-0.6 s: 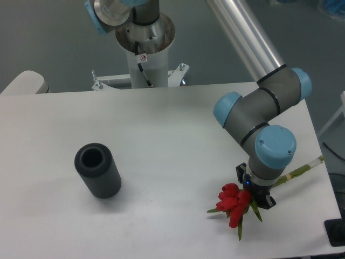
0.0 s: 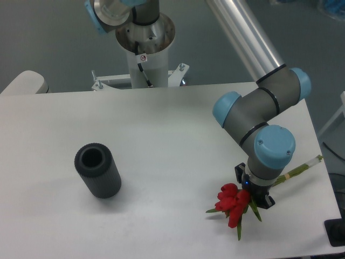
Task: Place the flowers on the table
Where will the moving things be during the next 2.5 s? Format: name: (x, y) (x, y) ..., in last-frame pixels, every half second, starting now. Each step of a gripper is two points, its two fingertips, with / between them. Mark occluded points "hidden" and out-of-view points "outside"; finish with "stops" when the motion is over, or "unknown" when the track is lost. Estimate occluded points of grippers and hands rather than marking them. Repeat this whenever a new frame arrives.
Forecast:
bouquet of red tulips: (259, 194) (242, 175) (219, 157) (197, 144) (192, 145) (192, 149)
gripper: (250, 197)/(249, 197) (235, 183)/(234, 182) (207, 153)/(207, 153) (185, 145)/(183, 140) (188, 159)/(181, 133) (212, 173)/(203, 147)

